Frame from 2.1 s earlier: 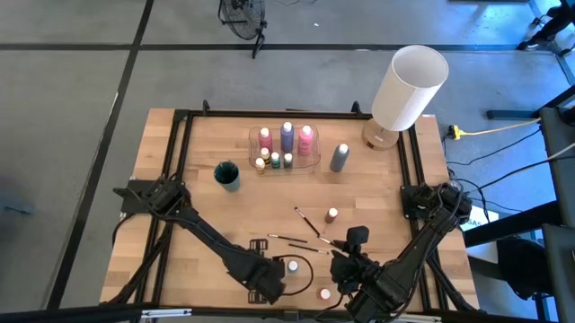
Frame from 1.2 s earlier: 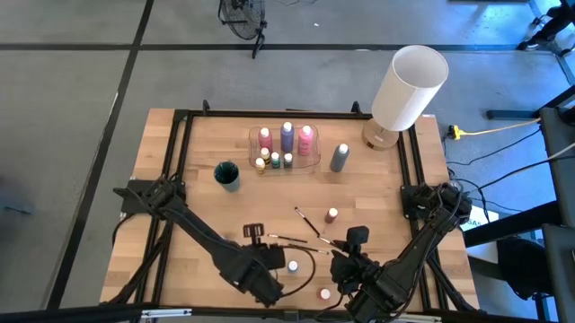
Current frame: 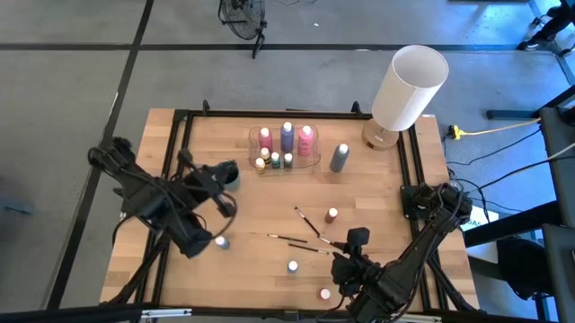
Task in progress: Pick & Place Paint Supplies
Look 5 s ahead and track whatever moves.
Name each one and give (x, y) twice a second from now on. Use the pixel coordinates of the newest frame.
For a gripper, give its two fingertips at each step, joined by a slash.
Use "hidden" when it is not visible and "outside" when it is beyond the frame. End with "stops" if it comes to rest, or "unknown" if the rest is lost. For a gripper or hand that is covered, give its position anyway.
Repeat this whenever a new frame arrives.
thin black paintbrush: (234, 175) (221, 177) (216, 176) (216, 172) (216, 169) (216, 166) (217, 163) (220, 163) (227, 168) (250, 179) (261, 168)
robot's left gripper: (235, 162)/(235, 162) (215, 168)/(215, 168) (216, 160)/(216, 160) (216, 156)/(216, 156) (216, 161)/(216, 161) (215, 160)/(215, 160) (216, 154)/(216, 154) (220, 154)/(220, 154) (225, 158)/(225, 158) (250, 176)/(250, 176) (263, 162)/(263, 162)
robot's right gripper: (334, 251)/(335, 242) (328, 245)/(330, 236) (326, 244)/(328, 235) (326, 244)/(328, 235) (326, 245)/(329, 236) (326, 245)/(328, 236) (326, 245)/(328, 236) (324, 243)/(326, 234) (323, 244)/(325, 235) (323, 244)/(325, 235) (326, 249)/(328, 240)

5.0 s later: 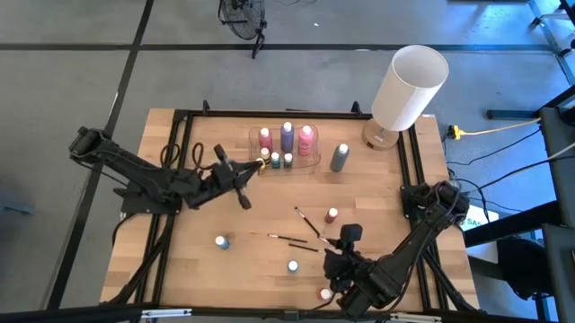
thin black paintbrush: (261, 168) (229, 161) (222, 161) (222, 165) (222, 166) (223, 167) (225, 169) stops
robot's left gripper: (263, 162)/(263, 162) (230, 154)/(230, 154) (221, 153)/(221, 153) (221, 158)/(221, 158) (220, 159)/(220, 159) (221, 159)/(222, 160) (224, 162)/(224, 162) (225, 161)/(226, 162) (225, 160)/(227, 164) (223, 157)/(229, 167) (223, 157)/(230, 168)
robot's right gripper: (326, 249)/(328, 240) (327, 255)/(328, 246) (325, 262)/(327, 252) (326, 270)/(328, 260) stops

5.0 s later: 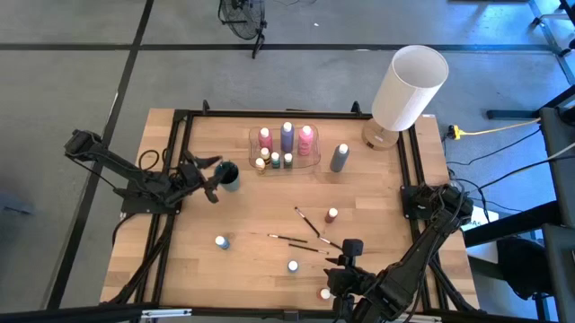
robot's right gripper: (324, 268)/(326, 258) (324, 268)/(326, 258) (317, 265)/(320, 255) (317, 270)/(319, 259) (317, 278)/(320, 254) (349, 242)/(361, 220) (355, 217)/(370, 199) (342, 223)/(352, 204) (340, 226)/(350, 207) (329, 217)/(341, 199) (330, 218)/(341, 199)

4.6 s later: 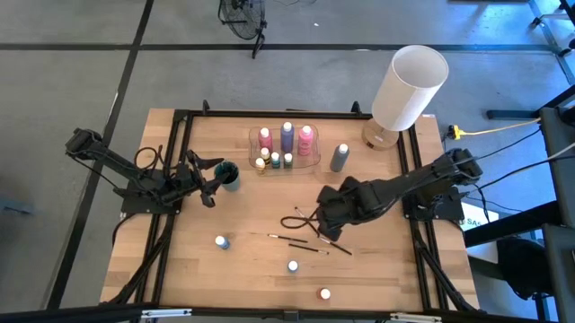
robot's right gripper: (325, 218)/(336, 200) (331, 218)/(341, 200) (330, 221)/(340, 203) (325, 221)/(335, 202) (330, 221)/(339, 202) (331, 223)/(338, 203) stops

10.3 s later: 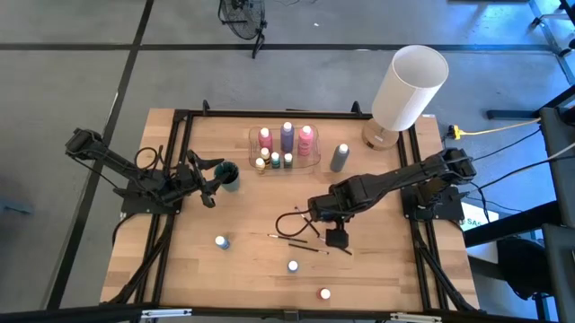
robot's right gripper: (330, 236)/(331, 215) (332, 237)/(333, 216) (341, 230)/(341, 209) (349, 232)/(348, 209) (367, 222)/(369, 199) (378, 220)/(378, 196) (377, 223)/(376, 201) (363, 229)/(362, 209) (358, 223)/(358, 203) (354, 221)/(356, 202) (350, 221)/(349, 200)

